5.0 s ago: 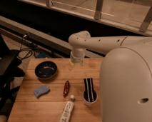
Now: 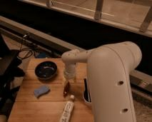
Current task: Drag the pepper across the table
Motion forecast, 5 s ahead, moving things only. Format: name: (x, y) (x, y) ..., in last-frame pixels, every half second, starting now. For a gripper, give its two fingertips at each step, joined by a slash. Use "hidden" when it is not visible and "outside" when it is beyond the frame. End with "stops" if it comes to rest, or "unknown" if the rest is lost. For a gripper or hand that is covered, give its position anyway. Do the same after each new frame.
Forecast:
dark red pepper: (66, 89) (66, 89) (66, 89) (66, 89) (64, 89) (61, 89) (59, 91) (57, 94) (54, 97) (52, 100) (49, 103)
robot's right gripper: (64, 87)/(75, 82) (63, 87)/(74, 82) (62, 88)/(73, 83) (63, 90)/(71, 87) (66, 89)/(67, 88) (61, 88)/(62, 88) (59, 91)/(59, 90) (57, 95)/(58, 94) (55, 98)/(55, 97) (49, 96)/(50, 96) (48, 102)/(49, 102)

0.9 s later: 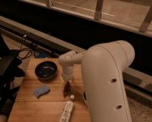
dark red pepper: (66, 89) (66, 89) (64, 89) (62, 89) (60, 91) (57, 94) (55, 96) (52, 99) (50, 102) (45, 106) (41, 110)
robot's right gripper: (62, 88)/(73, 83) (63, 90)/(73, 86) (66, 89)/(68, 88) (62, 89)/(63, 88) (59, 90)/(60, 89) (58, 94)/(59, 93) (55, 98)/(55, 97) (50, 96)/(51, 95) (48, 101)/(49, 101) (45, 105)/(45, 104) (38, 111)/(38, 110)

